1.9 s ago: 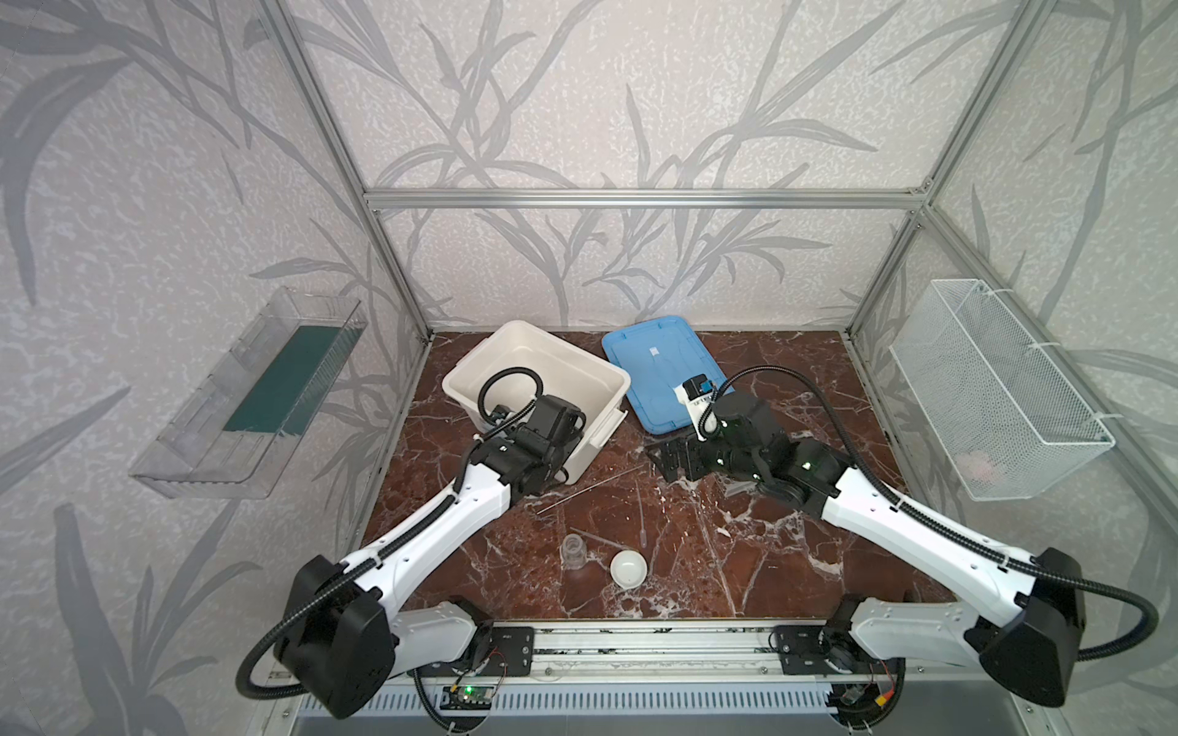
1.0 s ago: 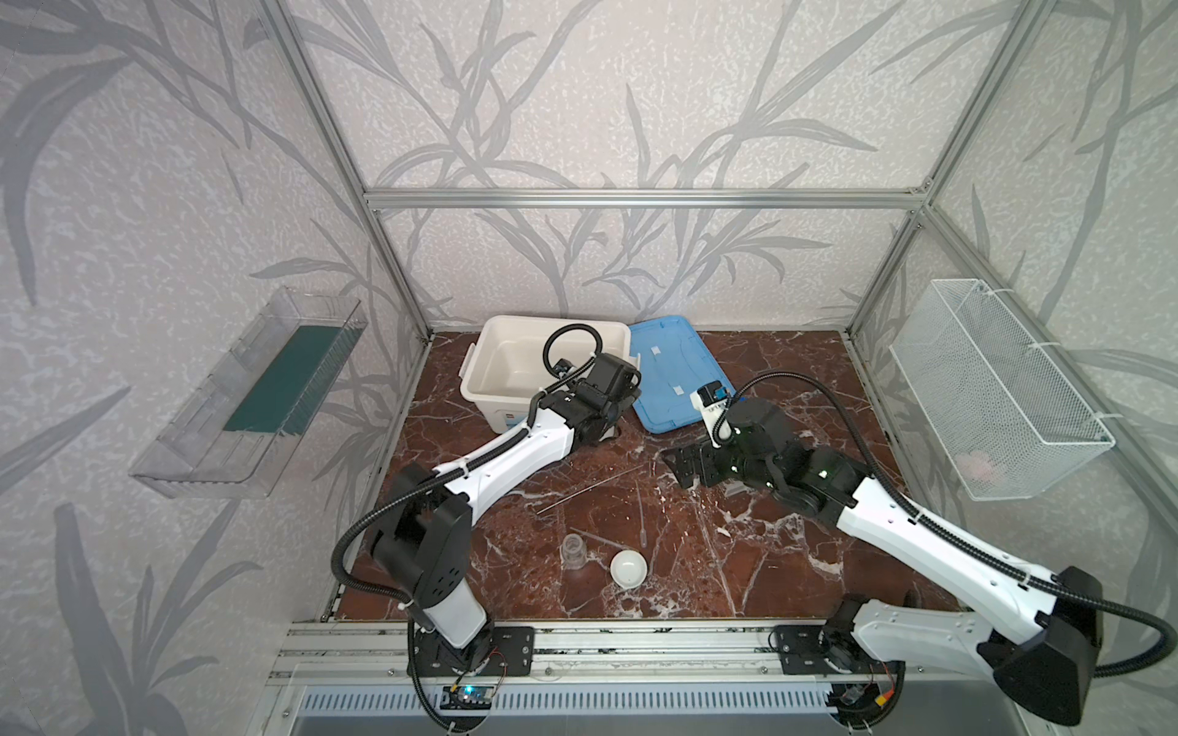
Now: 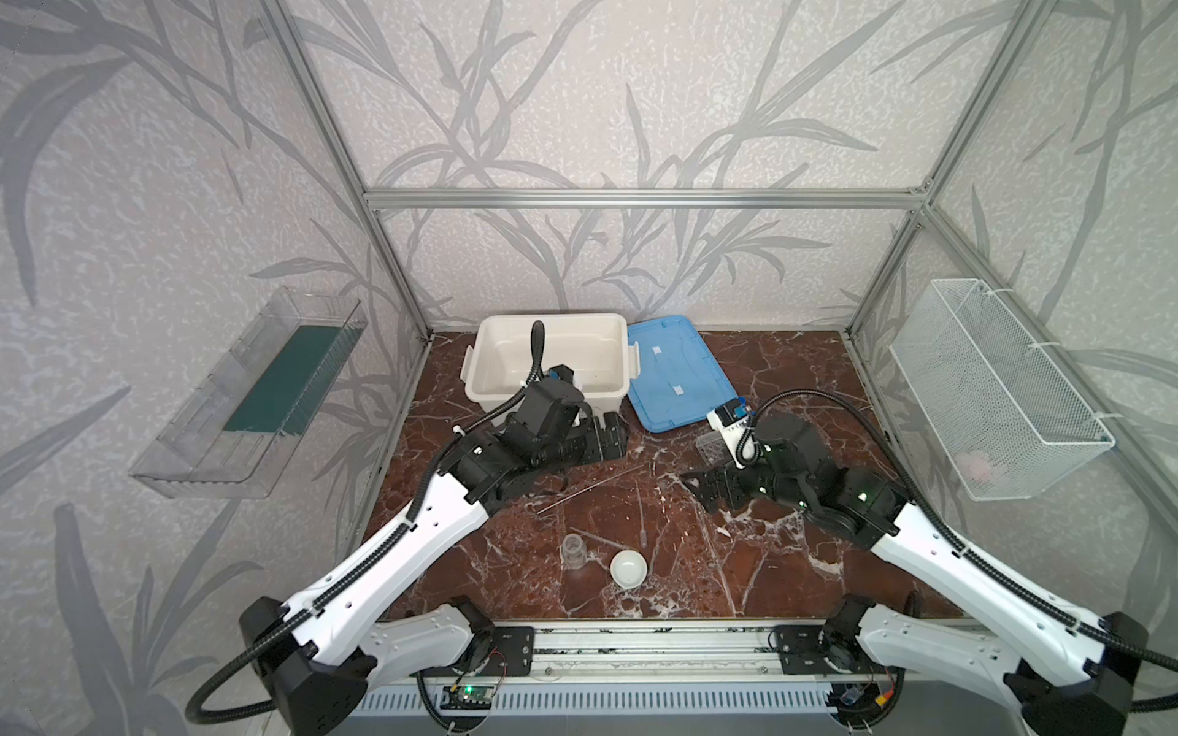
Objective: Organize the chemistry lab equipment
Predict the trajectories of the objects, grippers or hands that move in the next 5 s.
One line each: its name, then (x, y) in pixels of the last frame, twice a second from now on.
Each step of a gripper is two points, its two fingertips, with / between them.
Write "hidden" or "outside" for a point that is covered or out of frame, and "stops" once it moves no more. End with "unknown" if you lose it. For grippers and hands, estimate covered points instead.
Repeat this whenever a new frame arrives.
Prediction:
small clear beaker: (574, 550) (574, 550) hidden hidden hidden hidden hidden hidden (528, 365) (536, 368) hidden
robot's left gripper: (580, 440)/(627, 431) (551, 539)/(601, 542) (558, 547)/(593, 549) (564, 548)/(590, 549) (566, 551)/(588, 551) (573, 505)/(595, 506) (557, 379)/(579, 376) (512, 348)/(531, 343) (521, 361)/(538, 356) (533, 365)/(549, 361) (537, 369)/(554, 365)
robot's right gripper: (683, 478)/(723, 455) (664, 536)/(698, 504) (658, 536)/(693, 506) (657, 536)/(693, 507) (658, 535)/(694, 506) (647, 510)/(684, 484) (615, 410)/(656, 400) (569, 373)/(610, 361) (554, 381)/(593, 366) (565, 383)/(604, 371) (566, 383)/(604, 371)

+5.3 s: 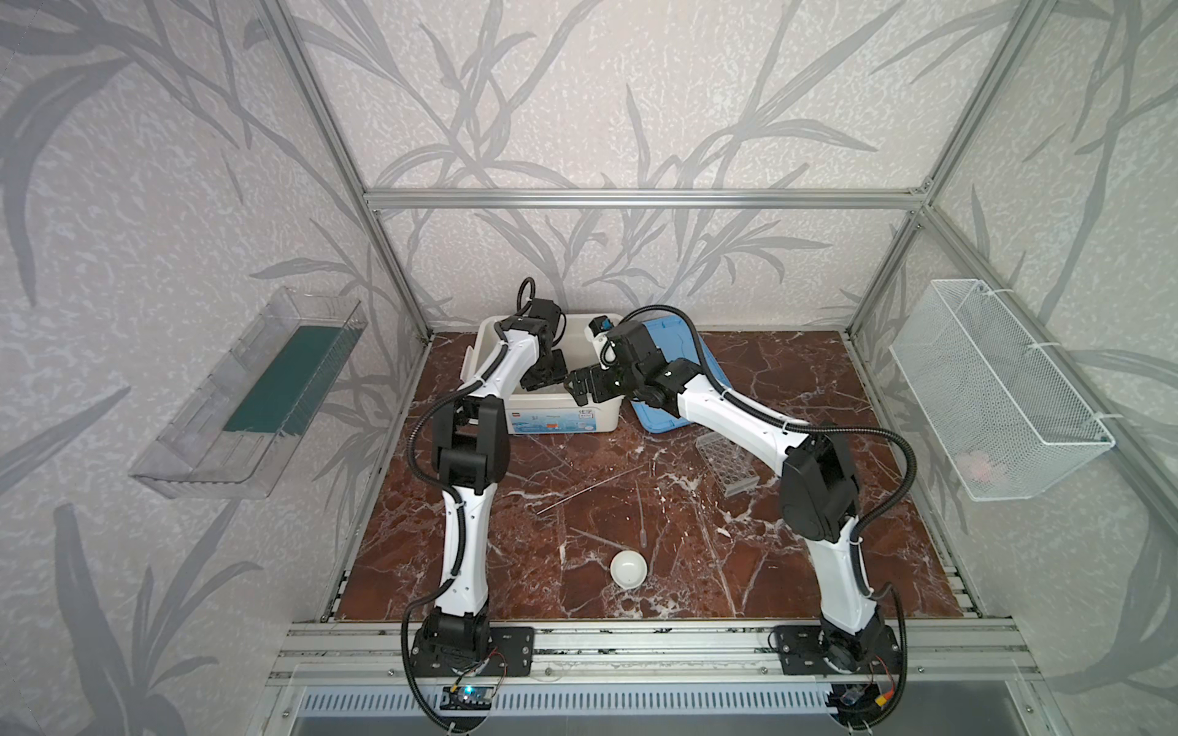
robot's left gripper: (538, 386)/(555, 381) (539, 387)/(556, 382) (539, 392)/(558, 387) (537, 390)/(560, 383) (529, 381)/(566, 370) (518, 345)/(562, 331) (526, 401)/(578, 393) (568, 511)/(619, 517) (606, 556)/(656, 566) (603, 567)/(652, 575) (609, 567)/(644, 572)
robot's right gripper: (566, 383)/(605, 371) (565, 382)/(604, 371) (565, 382)/(604, 371) (566, 381)/(605, 371) (569, 382)/(608, 371) (588, 371)/(629, 358) (652, 448)/(692, 428) (687, 525)/(723, 505) (699, 529)/(738, 511) (705, 534)/(745, 516) (705, 536)/(745, 519)

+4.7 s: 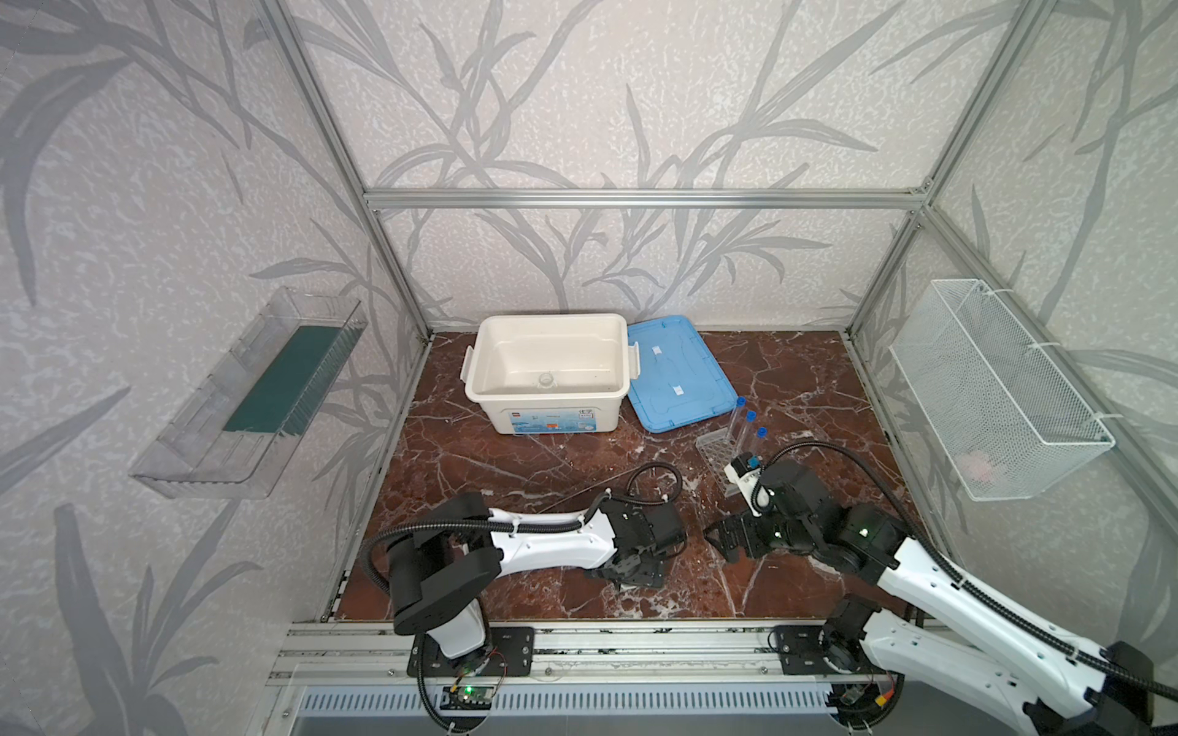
robot's left gripper: (603, 567)/(650, 574) (611, 567)/(643, 572) (612, 566)/(644, 571) (606, 494)/(640, 497) (550, 392)/(584, 390) (512, 366)/(542, 363) (510, 384)/(539, 382) (509, 404)/(537, 402) (511, 396)/(539, 393) (515, 403)/(542, 399) (517, 422)/(543, 418)
robot's right gripper: (705, 535)/(744, 517) (705, 537)/(745, 520) (703, 537)/(742, 520) (686, 496)/(721, 478) (633, 423)/(665, 406) (587, 385)/(623, 371) (567, 400)/(603, 382) (556, 406)/(592, 384) (546, 402)/(582, 381) stops

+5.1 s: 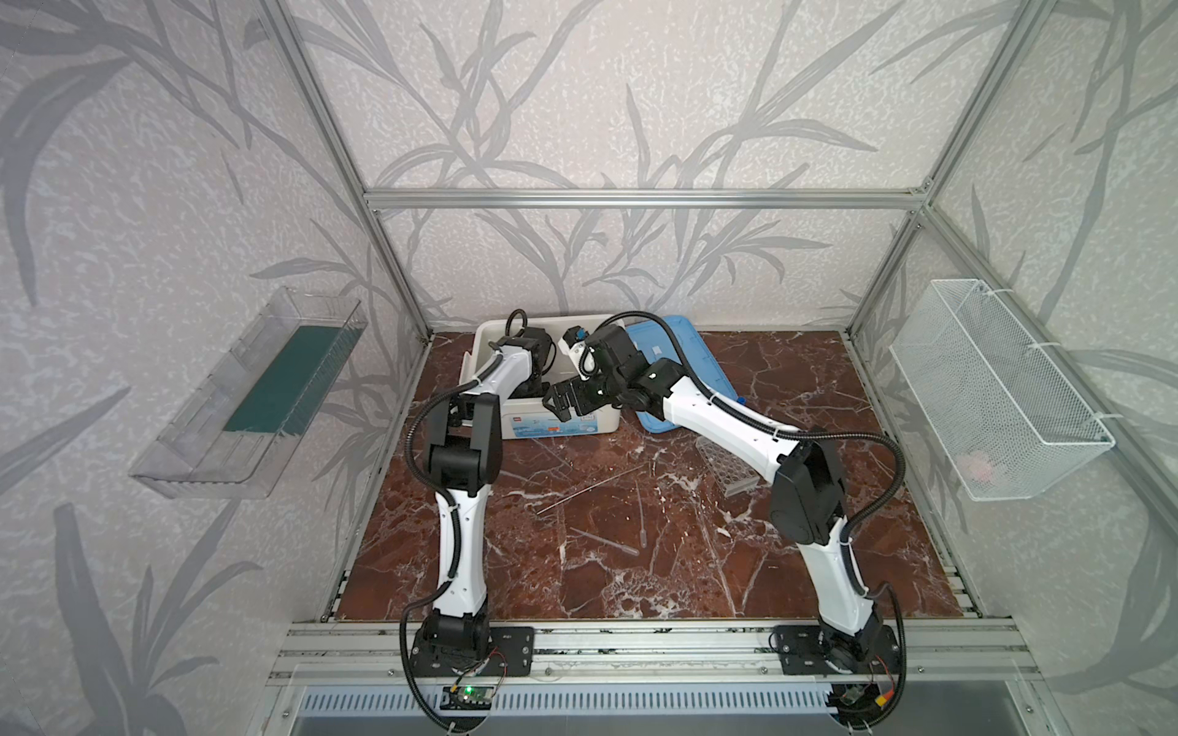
thin metal rod: (585, 489) (585, 489) (585, 489) (585, 489) (585, 489) (585, 489) (585, 489) (585, 489) (587, 487) (590, 479) (587, 431)
robot's left gripper: (517, 422)/(543, 418) (516, 421)/(543, 416) (506, 401)/(543, 393) (494, 367)/(541, 357) (532, 389)/(570, 403) (570, 443)/(593, 480) (583, 467)/(596, 494) (590, 492)/(596, 504) (592, 495)/(592, 495) (587, 490)/(587, 491) (582, 433)/(583, 434)
robot's right gripper: (544, 402)/(582, 385) (547, 400)/(585, 384) (553, 392)/(592, 376) (584, 385)/(623, 365) (646, 452)/(679, 423) (653, 494)/(682, 463) (660, 504)/(688, 471) (664, 498)/(694, 465) (665, 495)/(696, 462) (671, 489)/(703, 456) (665, 470)/(698, 437)

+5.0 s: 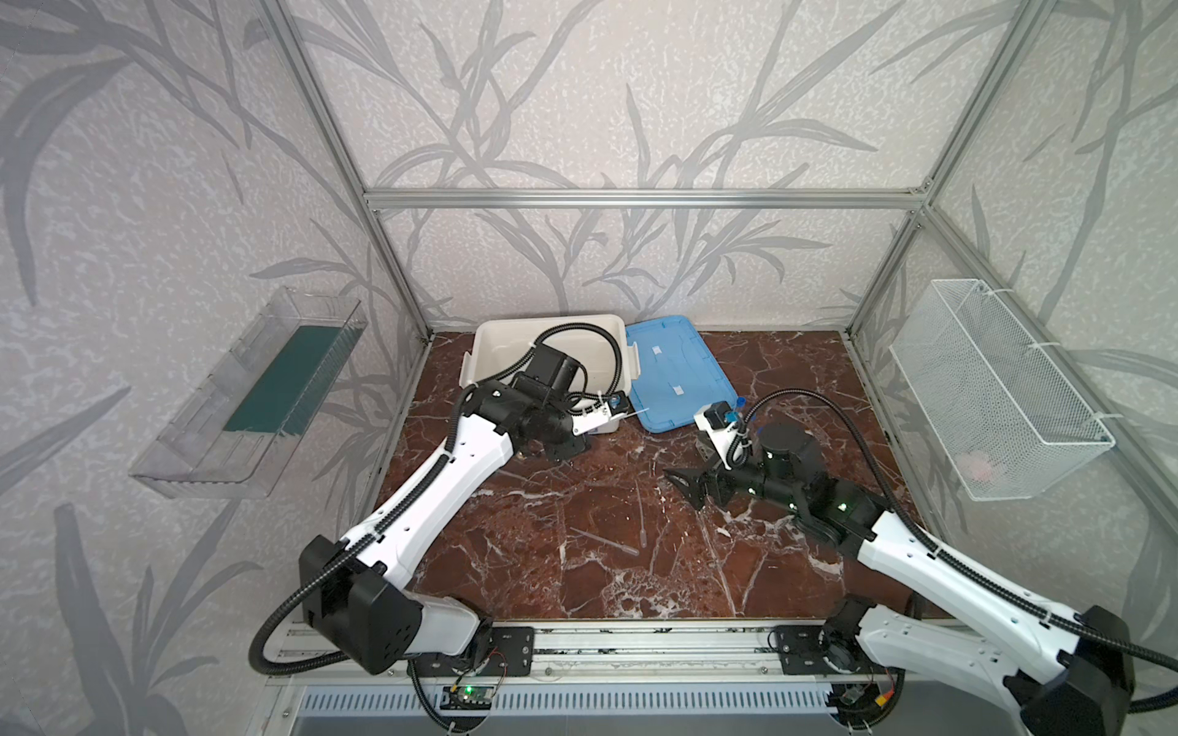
thin metal rod: (587, 431) (565, 377) (556, 366) (558, 377) (558, 381) (558, 381) (558, 381) (560, 383) hidden hidden hidden
robot's left gripper: (583, 433)/(583, 434) (557, 385)/(557, 386) (558, 372)/(558, 373) (560, 385)/(560, 386) (559, 393)/(559, 394) (561, 391)/(561, 392) (561, 395)/(561, 396) (561, 398)/(561, 399) (563, 404)/(563, 405) (564, 412)/(565, 415) (565, 406)/(568, 414)
robot's right gripper: (665, 470)/(698, 437) (624, 416)/(655, 386) (606, 399)/(638, 375) (602, 379)/(635, 360) (597, 383)/(630, 364) (596, 385)/(628, 367) (598, 394)/(630, 376) stops

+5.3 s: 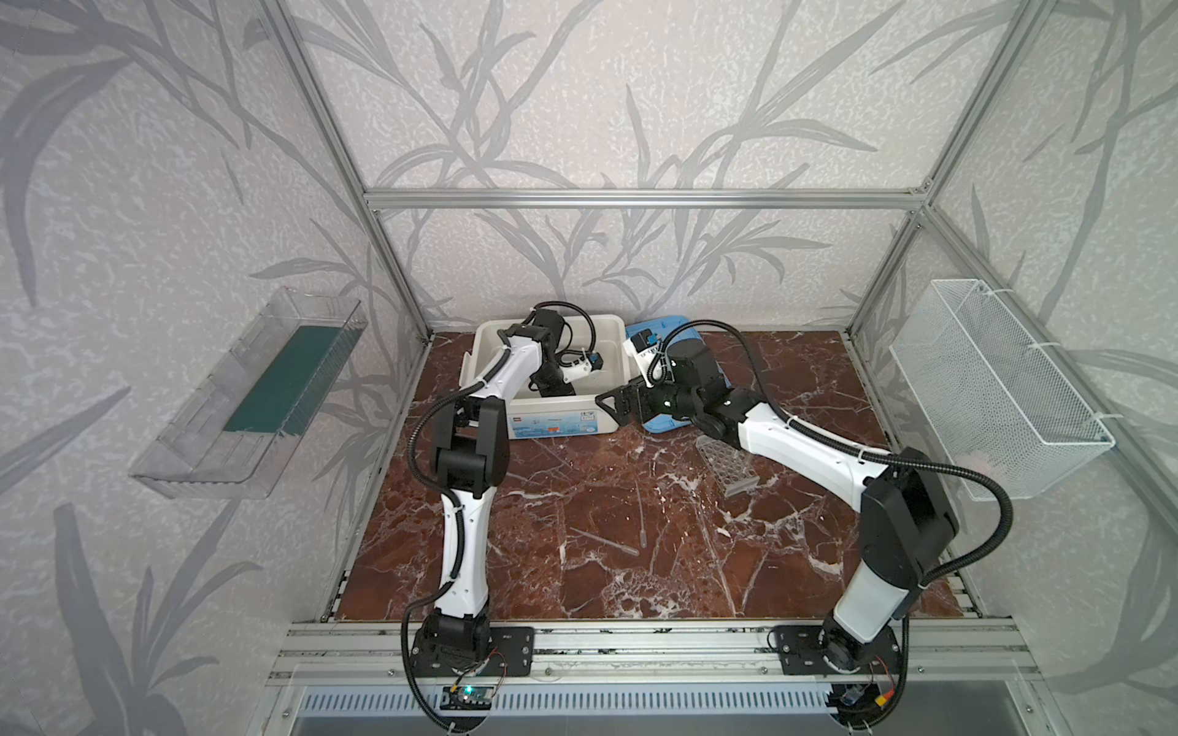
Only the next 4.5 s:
robot's left gripper: (563, 392)/(569, 406) (555, 372)/(567, 396) (527, 314)/(561, 346) (528, 344)/(578, 344) (552, 457)/(585, 434) (587, 532)/(606, 508) (600, 558)/(612, 537) (611, 562)/(620, 545) (620, 559)/(629, 544) (622, 557)/(625, 551)
robot's right gripper: (598, 399)/(629, 384) (602, 394)/(634, 379) (623, 400)/(658, 382) (650, 438)/(687, 417) (678, 483)/(712, 454) (666, 508)/(698, 473) (668, 525)/(699, 490) stops

